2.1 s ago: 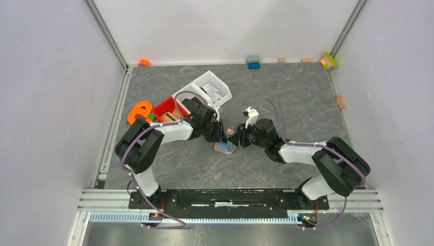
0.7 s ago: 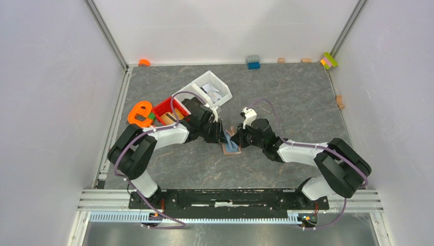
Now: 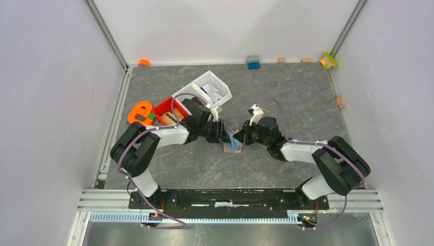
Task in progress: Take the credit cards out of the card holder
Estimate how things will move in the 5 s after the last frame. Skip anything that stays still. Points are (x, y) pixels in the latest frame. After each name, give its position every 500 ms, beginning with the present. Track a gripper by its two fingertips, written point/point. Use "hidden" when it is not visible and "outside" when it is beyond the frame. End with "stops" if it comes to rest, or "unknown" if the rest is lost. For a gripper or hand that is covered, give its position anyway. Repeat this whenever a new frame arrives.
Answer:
robot's right gripper: (235, 135)/(235, 135) (237, 134)/(237, 134) (243, 136)/(253, 134) (242, 131)/(245, 129) (229, 139)/(233, 135) (230, 143)/(238, 138) (226, 143)/(235, 137) (227, 143)/(233, 139) (229, 141)/(236, 137) (230, 139)/(240, 134) (233, 138)/(242, 133)

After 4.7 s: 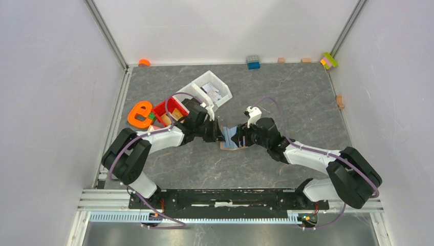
robot's right gripper: (232, 138)/(242, 133) (231, 140)/(239, 135) (228, 144)/(236, 138) (226, 145)/(236, 138) (225, 146)/(236, 138) (227, 144)/(233, 139) (230, 139)/(241, 132) (235, 137)/(240, 134) (233, 142)/(234, 142) (230, 144)/(232, 143) (233, 141)/(235, 140)

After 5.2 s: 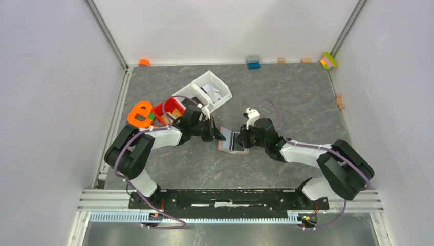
tan card holder with blue sleeves: (233, 141) (234, 136) (235, 131) (237, 131) (238, 132) (239, 133) (238, 135) (239, 135) (237, 134) (231, 131) (222, 131)
silver card with black stripe: (239, 142) (240, 136) (243, 131) (245, 131) (246, 132) (247, 133) (246, 135) (247, 135) (244, 135) (241, 131) (240, 116)
black card: hidden hidden hidden hidden hidden hidden hidden hidden hidden (240, 131) (229, 131)
robot's left gripper: (225, 139)/(225, 139) (225, 133)/(225, 133) (226, 130)/(226, 130) (228, 130)/(228, 130) (228, 131)/(228, 131) (228, 132)/(228, 132) (229, 135)/(229, 135) (231, 135)/(231, 135) (229, 135)/(229, 135) (224, 130)/(224, 130) (216, 131)/(216, 131)
robot's right gripper: (236, 139)/(238, 138) (237, 137)/(240, 135) (236, 135)/(239, 132) (237, 135)/(238, 134) (238, 135)/(238, 135) (240, 134)/(240, 134) (239, 137)/(240, 136) (238, 140)/(238, 140) (238, 140)/(238, 140) (243, 138)/(243, 138) (246, 122)/(246, 122)

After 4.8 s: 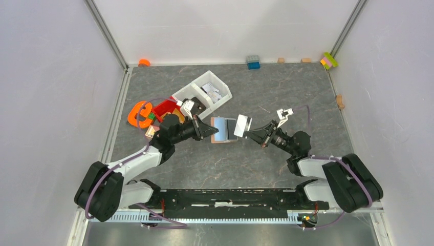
tan card holder with blue sleeves: (224, 130) (219, 134) (219, 134) (220, 135) (218, 133) (218, 133) (218, 133) (218, 133) (218, 134) (222, 138) (225, 136)
silver card with black stripe: (243, 126) (236, 99) (222, 87) (211, 90) (213, 93) (215, 96) (215, 98) stops
black card: (232, 130) (225, 134) (225, 134) (226, 135) (225, 133) (224, 133) (224, 133) (223, 133) (223, 134) (227, 138) (229, 136)
robot's left gripper: (217, 130)/(217, 130) (213, 133)/(213, 133) (212, 133)/(212, 133) (213, 133)/(213, 133) (212, 133)/(212, 133) (212, 133)/(212, 133) (211, 133)/(211, 133) (211, 132)/(211, 132) (211, 132)/(211, 132) (213, 137)/(213, 137) (216, 134)/(216, 134)
robot's right gripper: (245, 132)/(245, 132) (239, 105)/(239, 105) (223, 91)/(223, 91) (214, 93)/(214, 93) (218, 98)/(218, 98) (220, 101)/(220, 101) (218, 105)/(218, 105) (216, 104)/(217, 103) (220, 109)/(227, 105) (223, 128)/(235, 121) (231, 133)/(247, 126)

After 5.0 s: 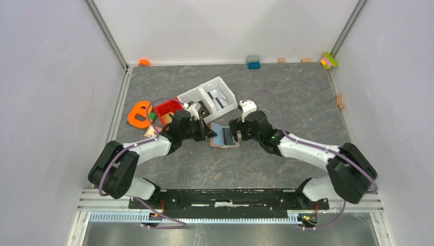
tan card holder with blue sleeves: (224, 136) (226, 130) (226, 130) (222, 127) (219, 125) (223, 127) (226, 128) (227, 127) (228, 131) stops
black card: (229, 136) (234, 129) (235, 128) (231, 123) (228, 121) (232, 123) (235, 126) (234, 126) (235, 129) (233, 129) (231, 130)
robot's left gripper: (216, 135)/(216, 135) (218, 130)/(218, 130) (217, 131)/(217, 131) (214, 129)/(214, 129) (209, 127)/(209, 127) (213, 128)/(213, 128) (215, 130)/(215, 130) (213, 127)/(214, 127) (203, 127)/(208, 126) (218, 133)/(221, 135) (225, 136)/(227, 137)
robot's right gripper: (231, 132)/(247, 126) (236, 131)/(249, 125) (236, 133)/(243, 124) (235, 134)/(241, 125) (234, 134)/(240, 127) (234, 134)/(239, 127) (237, 132)/(238, 129) (237, 131)/(238, 131) (238, 133)/(238, 133) (238, 134)/(238, 134) (234, 135)/(234, 135)

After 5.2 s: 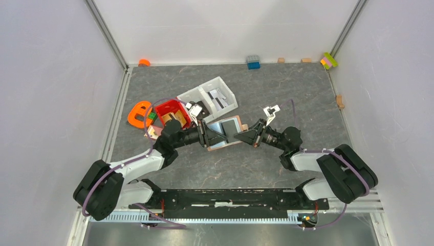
tan card holder with blue sleeves: (224, 133) (224, 133) (223, 133) (224, 134) (224, 134) (226, 133) (229, 131) (238, 128) (242, 124) (245, 126) (245, 126)
black card: (230, 130) (229, 130) (227, 130) (228, 131) (229, 131) (227, 132) (224, 131) (216, 123) (206, 115) (198, 107) (199, 107)
red bin: (172, 115) (172, 115) (172, 115) (172, 115) (172, 115) (172, 115) (172, 115) (172, 115) (173, 116) (176, 124) (176, 124)
robot's left gripper: (225, 136)/(227, 137) (228, 136)/(228, 136) (227, 136)/(227, 136) (227, 137)/(228, 137) (227, 137)/(227, 137) (227, 137)/(227, 137) (225, 136)/(225, 136) (215, 129)/(215, 129) (207, 118)/(207, 118) (200, 109)/(200, 109) (200, 105)/(200, 105)
robot's right gripper: (234, 135)/(234, 135) (230, 136)/(230, 136) (231, 138)/(231, 137) (233, 137)/(233, 137) (233, 137)/(233, 137) (235, 136)/(235, 136) (238, 134)/(238, 134) (247, 132)/(247, 132) (251, 128)/(251, 128) stops

